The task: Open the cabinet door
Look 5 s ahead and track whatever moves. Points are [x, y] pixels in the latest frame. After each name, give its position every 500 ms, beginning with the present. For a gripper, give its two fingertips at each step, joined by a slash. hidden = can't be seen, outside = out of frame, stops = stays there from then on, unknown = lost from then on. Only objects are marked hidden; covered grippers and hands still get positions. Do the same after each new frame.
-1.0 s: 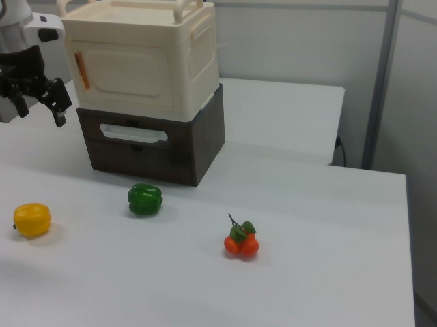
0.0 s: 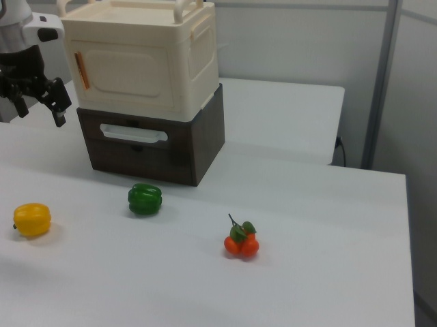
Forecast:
cream cabinet door with orange handle: [123, 74] [123, 74] [123, 74] [123, 74] [123, 74] [123, 74] [122, 74] [121, 76] [120, 78] [123, 87] [126, 95]
gripper: [61, 125]/[27, 117] [59, 103]/[25, 96] [69, 79]/[42, 75] [79, 69]/[59, 66] [90, 63]/[72, 60] [90, 60]/[77, 58] [83, 60]/[78, 59] [82, 60]/[77, 60] [71, 70]/[66, 69] [64, 91]/[59, 91] [86, 126]/[81, 125]

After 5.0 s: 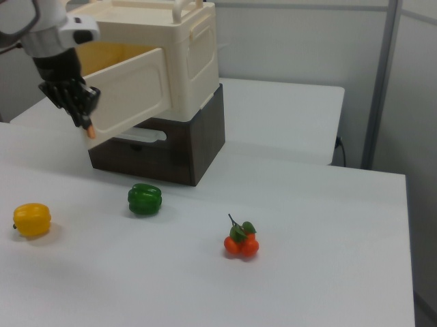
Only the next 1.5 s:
cream cabinet door with orange handle: [126, 95] [137, 100] [145, 102] [150, 104]
gripper: [88, 127]/[82, 126] [103, 145]/[76, 138] [71, 125]/[34, 115] [65, 121]/[30, 111]

